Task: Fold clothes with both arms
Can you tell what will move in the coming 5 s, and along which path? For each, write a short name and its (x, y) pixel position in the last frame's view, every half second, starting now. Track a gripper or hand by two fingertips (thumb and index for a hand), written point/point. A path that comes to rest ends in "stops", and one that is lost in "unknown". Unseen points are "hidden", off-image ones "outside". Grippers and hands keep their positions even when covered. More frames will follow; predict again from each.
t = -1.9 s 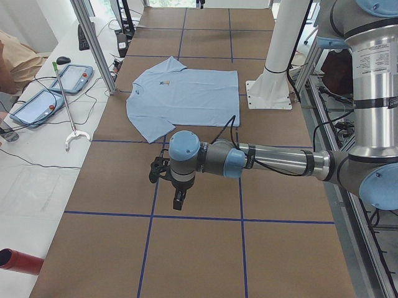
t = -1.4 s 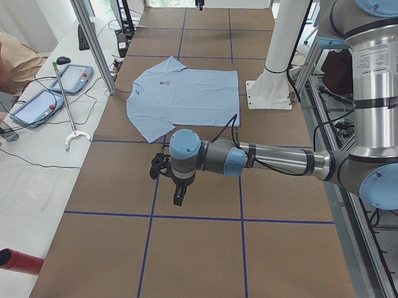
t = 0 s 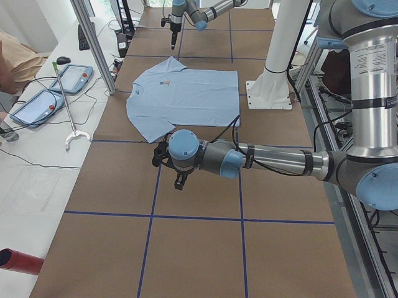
robot's left gripper: (182, 183)/(189, 163) (180, 182)/(188, 162) (180, 182)/(188, 162) (180, 182)/(188, 162) (181, 182)/(188, 162) (181, 182)/(189, 162) (181, 181)/(189, 161) (180, 181)/(188, 161) (161, 177)/(169, 157) (146, 153)/(152, 135) (148, 142)/(152, 127)
robot's right gripper: (174, 50)/(175, 45) (171, 55)/(172, 49) (173, 59)/(174, 54) (173, 60)/(175, 56) (174, 59)/(174, 58) (170, 59)/(170, 59) (166, 72)/(166, 72) (165, 82)/(165, 81) (164, 83)/(166, 79) (170, 69)/(173, 65) (176, 50)/(180, 48)

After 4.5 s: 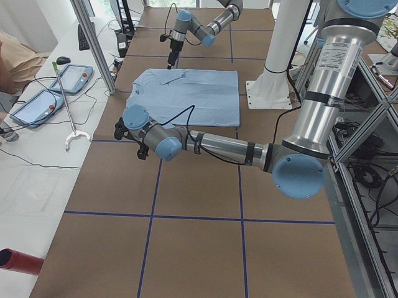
robot's left gripper: (146, 155)/(152, 137) (148, 141)/(152, 126) (148, 147)/(151, 135) (148, 144)/(150, 136) (148, 133)/(148, 133) (154, 119)/(154, 118) (157, 107)/(157, 107) (155, 103)/(155, 101) (172, 98)/(171, 87) (188, 103)/(188, 91) (192, 101)/(191, 88)
robot's right gripper: (170, 70)/(173, 66) (175, 51)/(179, 49) (179, 47)/(183, 45) (178, 47)/(182, 44) (177, 47)/(181, 45) (176, 46)/(180, 44) (175, 46)/(179, 44) (175, 46)/(179, 44) (186, 50)/(192, 48) (216, 59)/(221, 56) (233, 68)/(239, 64)

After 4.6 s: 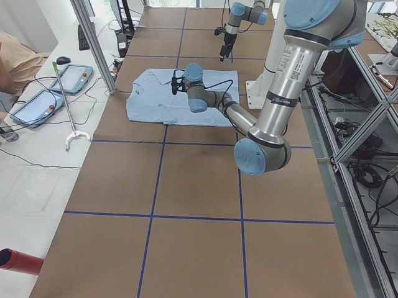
robot's left gripper: (190, 103)/(190, 90) (192, 101)/(191, 88) (192, 103)/(191, 89) (192, 103)/(191, 90) (192, 103)/(191, 90) (203, 102)/(200, 87) (226, 116)/(221, 103) (236, 125)/(231, 115) (238, 128)/(234, 120) (239, 126)/(238, 125) (242, 121)/(242, 120)
robot's right gripper: (221, 62)/(226, 58) (234, 69)/(239, 65) (235, 72)/(239, 68) (235, 73)/(238, 71) (236, 73)/(236, 73) (236, 70)/(236, 70) stops

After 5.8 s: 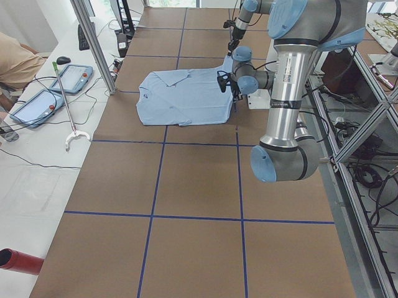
light blue t-shirt: (187, 96) (178, 97) (172, 97) (168, 98) (165, 98) stops
robot's left gripper: (235, 101)/(235, 101) (195, 105)/(195, 105) (166, 116)/(166, 116) (150, 122)/(150, 121) (147, 121)/(147, 121) (145, 120)/(145, 120) (144, 119)/(144, 119) (144, 122)/(144, 117) (148, 113)/(148, 106) (150, 109)/(149, 102) (149, 109)/(149, 102)
robot's right gripper: (230, 56)/(230, 56) (197, 59)/(197, 59) (175, 63)/(175, 63) (162, 70)/(162, 70) (155, 69)/(155, 69) (151, 66)/(151, 66) (151, 67)/(151, 67) (148, 68)/(151, 66) (165, 67)/(169, 64) (182, 68)/(187, 66) (186, 71)/(191, 68)

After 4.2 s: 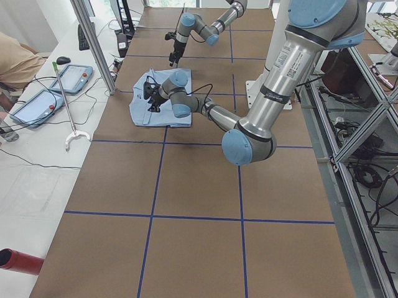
light blue t-shirt: (162, 98) (162, 98) (162, 98) (162, 98) (176, 92) (193, 87) (210, 82) (216, 81) stops
hand on the right: outside outside outside (59, 39)/(61, 36) (23, 16)/(22, 12) (16, 16)/(15, 10) (10, 17)/(9, 9) stops
robot's left gripper: (149, 110)/(149, 103) (149, 109)/(149, 102) (149, 109)/(149, 102) (149, 109)/(149, 102) (150, 107)/(150, 100) (160, 101)/(159, 94) (184, 95)/(182, 87) (208, 104)/(205, 96) (217, 111)/(213, 104) (215, 111)/(212, 105) (211, 110)/(210, 107)
robot's right gripper: (173, 67)/(178, 64) (184, 70)/(190, 67) (187, 71)/(191, 68) (189, 70)/(189, 70) (206, 60)/(206, 60) (240, 59)/(240, 59) (260, 62)/(261, 60) (244, 59)/(250, 54) (222, 55)/(229, 51) (219, 56)/(226, 53) (219, 57)/(226, 53)

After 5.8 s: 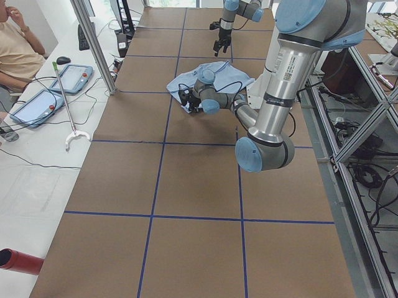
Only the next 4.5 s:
light blue t-shirt: (209, 86) (199, 89) (188, 92) (184, 94) stops
robot's left gripper: (190, 110)/(190, 110) (159, 105)/(159, 105) (145, 103)/(145, 103) (142, 105)/(141, 105) (139, 106)/(139, 104) (147, 105)/(145, 96) (149, 103)/(148, 95) stops
robot's right gripper: (217, 57)/(224, 53) (214, 57)/(222, 54) (210, 58)/(218, 56) (206, 59)/(214, 57) (205, 63)/(213, 60) (207, 71)/(211, 66) (215, 80)/(215, 76) (217, 82)/(216, 80) stops

